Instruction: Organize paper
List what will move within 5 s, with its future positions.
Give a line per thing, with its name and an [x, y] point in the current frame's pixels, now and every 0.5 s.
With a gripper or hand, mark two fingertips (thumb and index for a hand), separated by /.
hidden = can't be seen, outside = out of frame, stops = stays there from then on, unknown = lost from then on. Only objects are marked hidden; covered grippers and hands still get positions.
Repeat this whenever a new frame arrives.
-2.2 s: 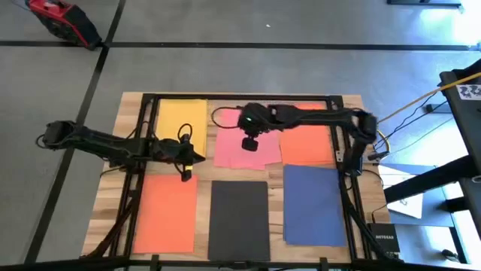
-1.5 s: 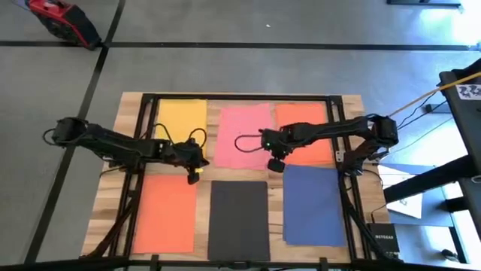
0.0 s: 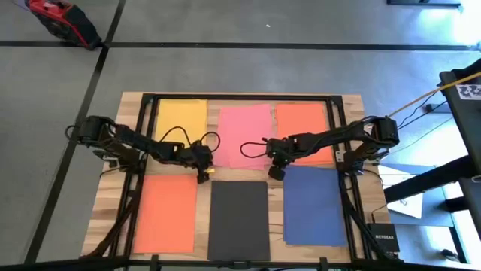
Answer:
left gripper: [213, 164]/[214, 171] [214, 164]/[215, 171] [215, 164]/[215, 171] [216, 165]/[216, 170] [217, 166]/[216, 170] [221, 169]/[222, 175] [220, 146]/[222, 146] [220, 127]/[222, 122] [222, 123]/[223, 118] stops

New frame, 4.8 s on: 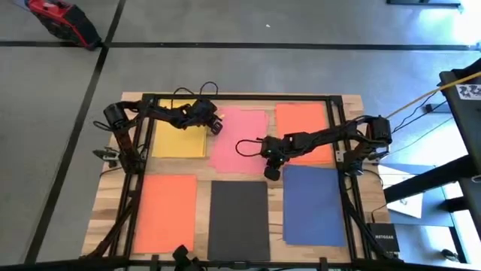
left gripper: [222, 120]/[224, 115] [222, 126]/[222, 123] [222, 131]/[219, 130] [219, 149]/[216, 148] [219, 154]/[222, 149] [220, 155]/[223, 150] [221, 158]/[224, 152] [222, 161]/[225, 155] stops
right gripper: [264, 154]/[265, 158] [266, 157]/[267, 161] [267, 160]/[268, 164] [267, 163]/[268, 167] [267, 163]/[268, 167] [264, 165]/[265, 169] [265, 165]/[266, 169] stops

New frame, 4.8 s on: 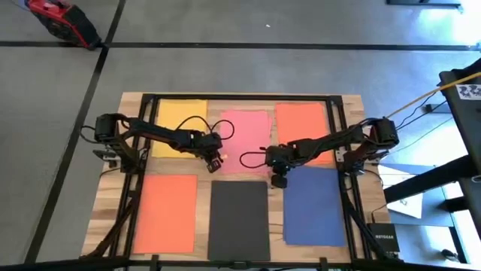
left gripper: [223, 162]/[227, 157] [224, 161]/[228, 156] [224, 161]/[228, 156] [224, 161]/[228, 156] [224, 154]/[228, 148] [225, 148]/[228, 142] [226, 147]/[229, 141] [224, 151]/[227, 145] [222, 154]/[226, 149] [226, 158]/[230, 152] [230, 157]/[234, 152]
right gripper: [270, 165]/[271, 169] [267, 167]/[268, 171] [269, 171]/[270, 175] [268, 161]/[270, 165] [270, 153]/[271, 156] [271, 145]/[272, 149] [270, 142]/[271, 146] [269, 141]/[270, 145] stops

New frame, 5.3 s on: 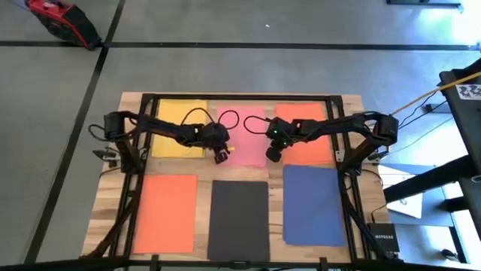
orange paper sheet: [166, 213] [166, 213] [166, 213] [167, 212] [168, 211] [167, 212] [172, 208] [182, 199] [189, 191] [190, 189] [192, 187]
left gripper: [230, 154]/[234, 148] [212, 169]/[215, 165] [198, 183]/[203, 178] [196, 183]/[202, 178] [197, 182]/[203, 177] [198, 182]/[204, 178] [202, 180]/[208, 176] [208, 171]/[214, 167] [212, 163]/[217, 159] stops
right gripper: [268, 139]/[269, 142] [268, 139]/[269, 142] [268, 139]/[269, 142] [268, 139]/[269, 142] [268, 139]/[269, 142] [268, 139]/[269, 142] [265, 142]/[266, 146] [250, 150]/[251, 153] [228, 156]/[230, 159] [216, 161]/[218, 164] [215, 160]/[217, 162]

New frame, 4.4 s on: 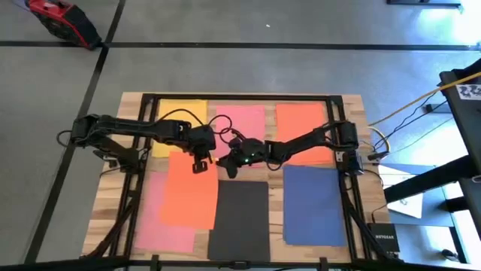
orange paper sheet: [190, 189] [192, 187] [193, 185] [212, 168] [262, 140] [278, 134] [293, 128] [308, 123] stops
left gripper: [212, 163]/[217, 159] [213, 162]/[218, 158] [213, 161]/[219, 157] [208, 139]/[200, 142] [203, 140]/[201, 142] stops
right gripper: [216, 162]/[219, 165] [215, 160]/[217, 163] [215, 158]/[216, 160] [229, 139]/[230, 141] [275, 111]/[276, 114] [290, 107]/[291, 109] [304, 102]/[305, 104] [319, 98]/[320, 99] stops

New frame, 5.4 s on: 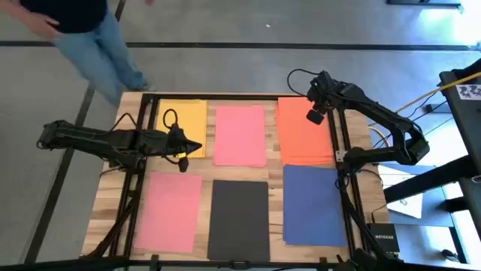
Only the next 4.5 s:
pink paper sheet: [169, 212] [169, 212] [169, 212] [169, 212] [169, 212] [170, 212] [172, 209] [172, 207] [173, 204] [181, 199]
left gripper: [202, 145]/[201, 147] [202, 145]/[201, 147] [197, 165]/[194, 166] [195, 176]/[196, 176] [192, 188]/[198, 185] [194, 192]/[201, 187] [197, 192]/[204, 188] [200, 189]/[207, 185] [202, 186]/[209, 182] [213, 180]/[219, 176]
right gripper: [316, 101]/[320, 103] [316, 101]/[320, 103] [313, 102]/[317, 104] [308, 103]/[312, 106] [302, 105]/[306, 107] stops
hand on the left: [59, 23]/[62, 35] [66, 30]/[63, 38] outside outside outside outside outside outside outside outside
hand on the right: [147, 2]/[150, 5] [156, 46]/[162, 50] [150, 47]/[156, 53] [95, 29]/[101, 34] [40, 10]/[46, 15] outside outside outside outside outside

